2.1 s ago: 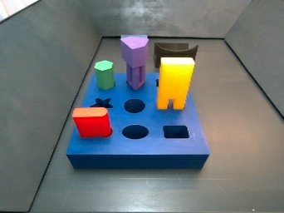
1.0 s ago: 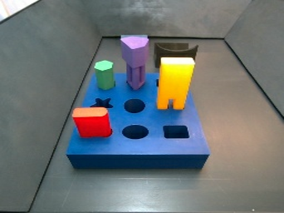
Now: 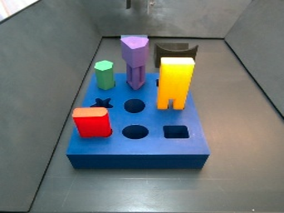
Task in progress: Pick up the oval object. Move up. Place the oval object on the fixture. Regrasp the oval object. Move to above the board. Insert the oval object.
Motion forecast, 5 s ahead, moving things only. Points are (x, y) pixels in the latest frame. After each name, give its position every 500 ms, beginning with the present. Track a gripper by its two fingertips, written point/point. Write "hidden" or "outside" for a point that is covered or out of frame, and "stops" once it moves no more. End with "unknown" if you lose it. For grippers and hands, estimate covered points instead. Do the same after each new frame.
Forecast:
blue-grey oval peg: (134, 39) (134, 39) (134, 39) (134, 39) (134, 39) (134, 39) (134, 39) (135, 40) (135, 41) (136, 39) (136, 32)
gripper: (149, 14)/(130, 10) (144, 24)/(132, 17) (140, 27)/(133, 20) (137, 33)/(133, 25) (137, 40)/(134, 32) (136, 45)/(133, 36) (136, 47)/(133, 38) (134, 50)/(132, 41) (134, 47)/(132, 43) (134, 45)/(132, 41) (134, 39)/(133, 35)

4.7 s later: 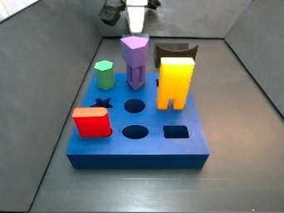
blue-grey oval peg: (136, 38) (136, 28) (136, 18) (137, 8) (138, 3) (144, 6) (157, 22) (168, 25) (174, 12) (179, 1) (178, 6)
gripper: (134, 45)/(133, 41) (134, 34)/(133, 31) (135, 25)/(133, 22) (135, 13)/(133, 11) outside (144, 11)/(139, 8) (162, 31)/(152, 28) (177, 40)/(165, 38) (189, 18)/(175, 19) (189, 5)/(175, 7) (188, 6)/(174, 7)

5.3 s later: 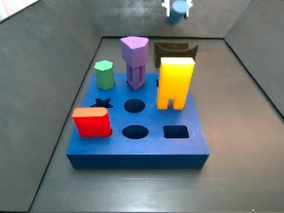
blue-grey oval peg: (177, 12) (176, 35) (176, 40) (175, 45) (175, 48) stops
gripper: (185, 19)/(172, 19) (184, 40)/(172, 39) (190, 52)/(164, 51) (194, 35)/(167, 33) (199, 15)/(169, 13) (204, 2)/outside (203, 3)/outside (201, 2)/outside outside outside outside

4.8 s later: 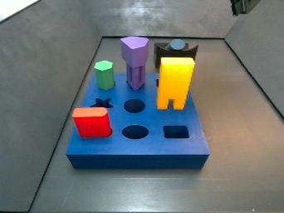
blue-grey oval peg: (175, 48) (175, 48) (175, 48) (175, 48) (175, 47) (178, 26) (182, 9) hidden hidden hidden hidden
gripper: outside (195, 1)/outside (189, 25)/(162, 24) (187, 42)/(161, 42) (181, 46)/(169, 46) (185, 27)/(172, 27) (189, 6)/(175, 7) outside outside outside outside

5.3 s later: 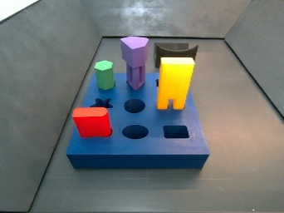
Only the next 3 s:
blue-grey oval peg: hidden hidden (131, 13) (135, 63) (136, 96) (132, 111) (128, 114)
gripper: outside outside (150, 5)/(118, 3) (154, 68)/(125, 67) (151, 91)/(127, 92) (143, 105)/(119, 107) (148, 117)/(125, 120)

